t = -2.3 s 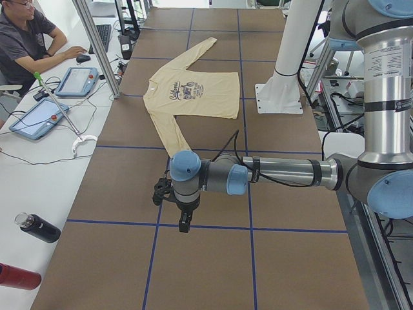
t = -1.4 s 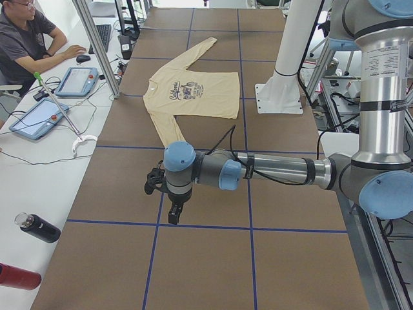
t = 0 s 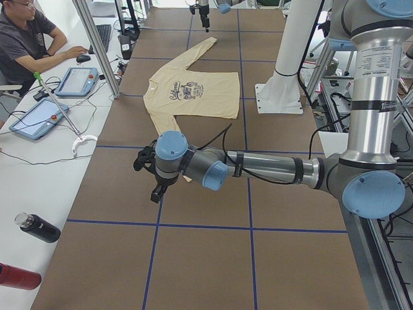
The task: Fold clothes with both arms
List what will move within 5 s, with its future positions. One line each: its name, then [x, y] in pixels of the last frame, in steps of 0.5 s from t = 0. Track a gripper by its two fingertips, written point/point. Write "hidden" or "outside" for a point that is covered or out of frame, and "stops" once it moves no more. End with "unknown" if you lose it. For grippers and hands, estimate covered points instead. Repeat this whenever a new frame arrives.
robot's right gripper: [208, 33]/[204, 28] [210, 34]/[206, 29] [210, 38]/[207, 33] [211, 41]/[208, 36] [213, 40]/[210, 36] [215, 41]/[211, 37] [215, 42]/[212, 38] [215, 42]/[212, 39] [213, 41]/[213, 40] [211, 39]/[211, 39] [199, 41]/[199, 41]

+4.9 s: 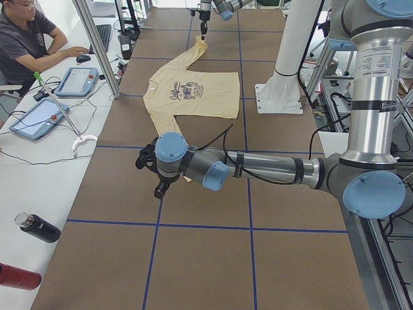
robot's right gripper: [203, 40]/[203, 40] [186, 43]/[186, 43] [169, 47]/[169, 47] [162, 61]/[162, 61] [161, 67]/[161, 67] [169, 80]/[169, 80] [171, 88]/[171, 88] [164, 90]/[164, 88] [166, 93]/[166, 86] [167, 97]/[167, 89] [170, 101]/[169, 94]

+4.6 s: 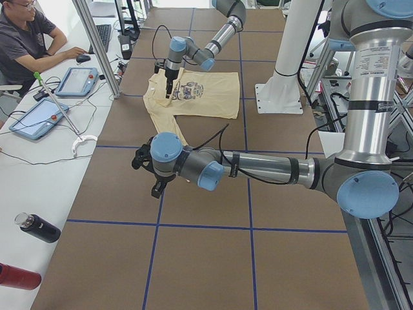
robot's left gripper: [160, 192]/[171, 172] [159, 191]/[170, 171] [159, 192]/[170, 172] [159, 193]/[170, 173] [159, 194]/[170, 174] [158, 195]/[169, 175] [156, 190]/[165, 169] [156, 182]/[162, 162] [168, 165]/[169, 146] [188, 169]/[186, 152] [198, 180]/[195, 164]
robot's right gripper: [167, 98]/[167, 90] [170, 102]/[169, 95] [167, 102]/[167, 99] [165, 101]/[165, 101] [160, 101]/[160, 99] [159, 101]/[159, 93] [163, 95]/[163, 86] [174, 77]/[174, 68] [180, 51]/[178, 41] [187, 28]/[185, 21] [196, 23]/[195, 17]

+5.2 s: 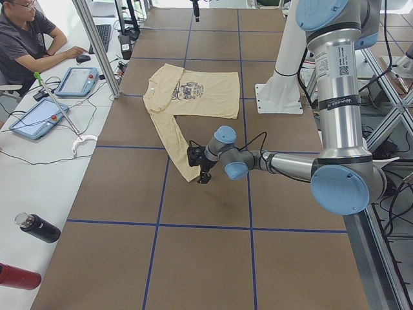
robot's left gripper: [199, 182]/[196, 166] [201, 178]/[198, 165] [200, 175]/[199, 167] [200, 167]/[200, 165] [199, 162]/[199, 162] [195, 137]/[195, 137] [186, 91]/[186, 91] [178, 57]/[178, 57] [176, 64]/[176, 64] [182, 69]/[181, 69] [190, 70]/[190, 70]
robot's right gripper: [198, 22]/[196, 16] [199, 22]/[197, 15] [199, 21]/[197, 15] [199, 21]/[197, 15] [199, 22]/[197, 15] [199, 22]/[198, 15] [204, 20]/[203, 14] stops

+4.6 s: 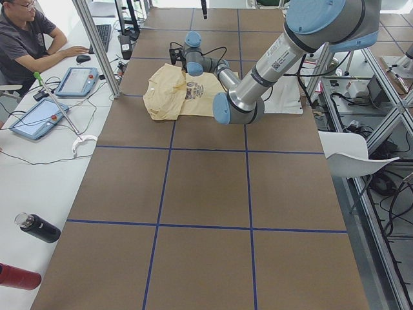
robot's left gripper: [184, 70]/[184, 69] [191, 67]/[191, 66] [186, 68]/[188, 56] [184, 73]/[186, 60] [183, 81]/[185, 71] [187, 83]/[188, 76] [190, 85]/[189, 78] [190, 84]/[189, 77] [190, 85]/[189, 79] stops

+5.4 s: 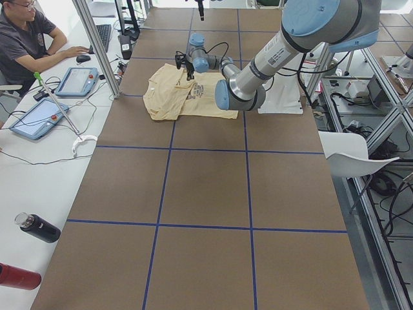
robot's left gripper: [188, 80]/[188, 80] [188, 78]/[188, 78] [189, 83]/[188, 77] [190, 86]/[188, 76] [190, 86]/[188, 79] [189, 86]/[188, 81] [189, 80]/[189, 80] [187, 74]/[187, 74] [183, 71]/[182, 65] [183, 72]/[181, 59] [189, 80]/[188, 66]

